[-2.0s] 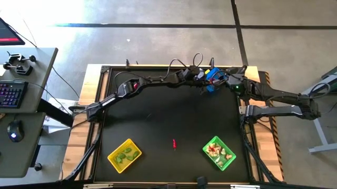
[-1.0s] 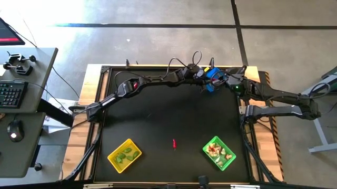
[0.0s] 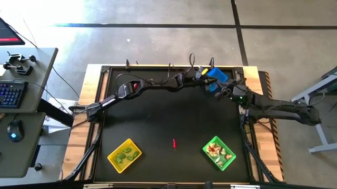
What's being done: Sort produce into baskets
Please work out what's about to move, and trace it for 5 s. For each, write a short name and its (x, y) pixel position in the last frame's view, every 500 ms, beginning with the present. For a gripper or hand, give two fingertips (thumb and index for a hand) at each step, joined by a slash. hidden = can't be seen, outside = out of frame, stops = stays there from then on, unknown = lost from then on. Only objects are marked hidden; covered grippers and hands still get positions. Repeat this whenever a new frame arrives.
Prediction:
red chili pepper: (136, 86) hidden hidden hidden hidden hidden hidden hidden (154, 92) (186, 97) (204, 85)
left gripper: (217, 79)/(217, 81) (206, 83)/(206, 85) (189, 87)/(189, 88) (161, 86)/(159, 90) (144, 84)/(141, 89) (139, 84)/(135, 88) (137, 85)/(135, 87) (144, 88)/(143, 90) (153, 91)/(152, 93) (185, 96)/(185, 99) (203, 85)/(202, 88)

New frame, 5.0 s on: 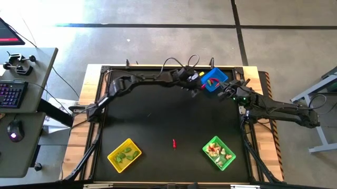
red chili pepper: (204, 85) (206, 81) (207, 78) (209, 82) stops
left gripper: (203, 85)/(202, 88) (205, 81)/(205, 84) (207, 78)/(207, 81) (209, 79)/(208, 82) (211, 80)/(210, 83) (209, 83)/(208, 85) (202, 86)/(202, 88) (181, 89)/(181, 90) (165, 93)/(165, 94) (163, 94)/(163, 95) (162, 94)/(162, 96)
right gripper: (220, 81)/(219, 83) (220, 81)/(219, 83) (220, 81)/(219, 83) (220, 81)/(219, 83) (219, 82)/(218, 83) (219, 82)/(218, 84) (216, 83)/(215, 85) (202, 84)/(201, 86) (189, 86)/(188, 88) (177, 84)/(171, 90) (175, 83)/(167, 88)

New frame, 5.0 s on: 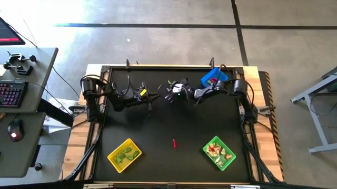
pale green chili pepper: (170, 84) (170, 84) (185, 82) (207, 79) hidden hidden hidden hidden hidden (212, 81) (212, 81)
left gripper: (162, 94)/(162, 96) (162, 94)/(162, 96) (162, 94)/(162, 95) (162, 94)/(162, 95) (162, 94)/(162, 95) (161, 98)/(161, 99) (161, 102)/(161, 104) (165, 101)/(165, 103) (168, 100)/(168, 101) stops
right gripper: (175, 83)/(167, 88) (172, 84)/(169, 86) (186, 82)/(184, 84) (209, 80)/(206, 82) (213, 79)/(210, 81) (210, 82)/(207, 85) (206, 87)/(202, 90) (195, 109)/(190, 111) (184, 131)/(177, 132) (178, 143)/(171, 143) (176, 143)/(172, 143)

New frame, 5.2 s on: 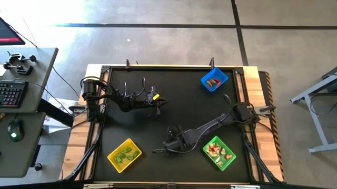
left gripper: (170, 100)/(170, 101) (160, 100)/(160, 102) (154, 100)/(154, 102) (148, 100)/(148, 101) (142, 100)/(142, 101) (139, 99)/(139, 100) (134, 98)/(134, 99) stops
right gripper: (176, 143)/(173, 143) (175, 142)/(172, 142) (186, 119)/(183, 119) (197, 96)/(195, 95) (211, 78)/(208, 77) (216, 80)/(213, 79) (217, 81)/(211, 79) (211, 81)/(207, 80) (208, 83)/(205, 84) (208, 88)/(207, 90) (211, 93)/(211, 95)

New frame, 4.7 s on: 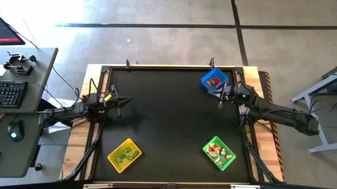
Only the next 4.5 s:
right gripper: (208, 91)/(207, 92) (214, 95)/(214, 96) (214, 90)/(214, 91) stops
human hand: outside outside outside outside (27, 154)/(22, 142) (27, 136)/(15, 125) (26, 131)/(16, 121) stops

